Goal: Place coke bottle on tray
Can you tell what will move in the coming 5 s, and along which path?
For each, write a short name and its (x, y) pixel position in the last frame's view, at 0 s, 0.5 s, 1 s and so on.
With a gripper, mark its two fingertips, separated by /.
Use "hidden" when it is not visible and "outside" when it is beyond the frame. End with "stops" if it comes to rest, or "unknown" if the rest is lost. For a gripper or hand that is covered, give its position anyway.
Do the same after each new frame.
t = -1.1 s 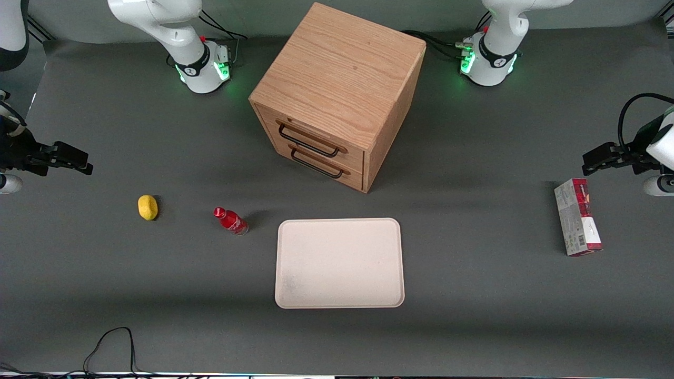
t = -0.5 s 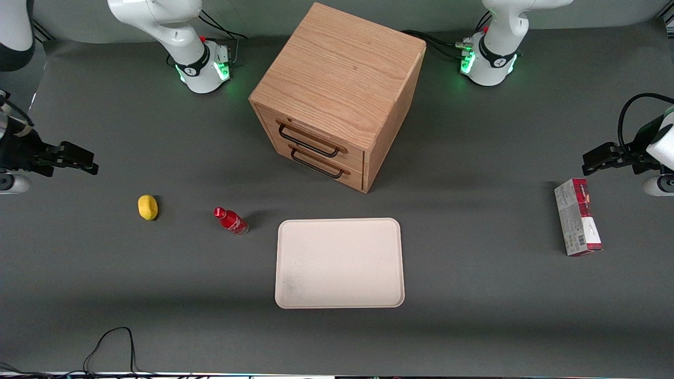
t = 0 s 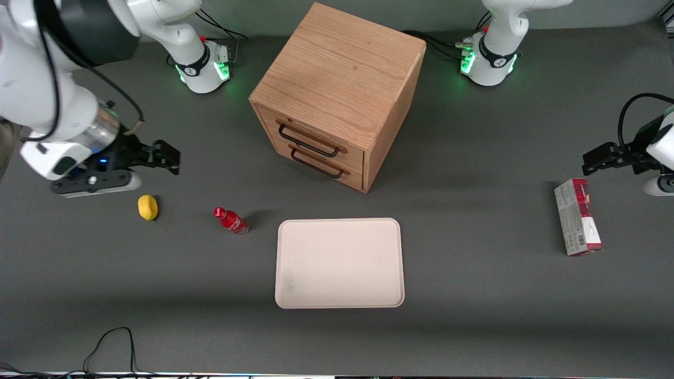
red coke bottle: (232, 221) (232, 221) (232, 221) (232, 221) (232, 221) (232, 221) (229, 221) (204, 207) (195, 194) (227, 210) (268, 234)
gripper: (134, 177)/(175, 171) (161, 189)/(200, 184) (188, 210)/(222, 207) (199, 215)/(231, 212) (204, 218)/(235, 215) (208, 217)/(233, 214) (215, 215)/(225, 214) (186, 205)/(199, 204) (163, 179)/(178, 178) (219, 206)/(233, 203) (255, 224)/(268, 220)

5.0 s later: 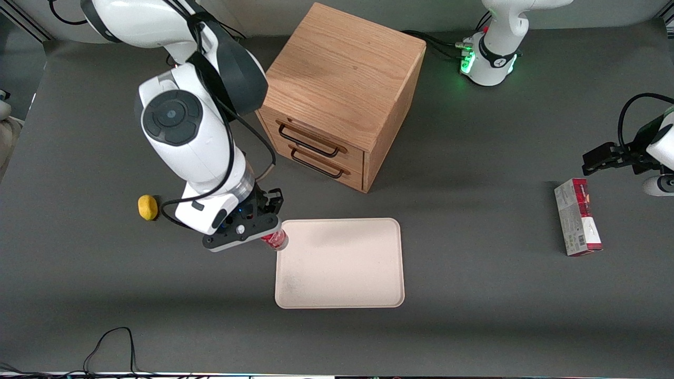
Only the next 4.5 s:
red coke bottle: (272, 236) (290, 268) (288, 274) stops
gripper: (255, 226)/(268, 222) (274, 261)/(285, 257) (278, 270)/(289, 266) (278, 269)/(289, 266) (268, 272)/(297, 263) (251, 256)/(287, 246) (202, 207)/(244, 197) (115, 194)/(159, 191) (74, 178)/(116, 179) (45, 176)/(87, 178)

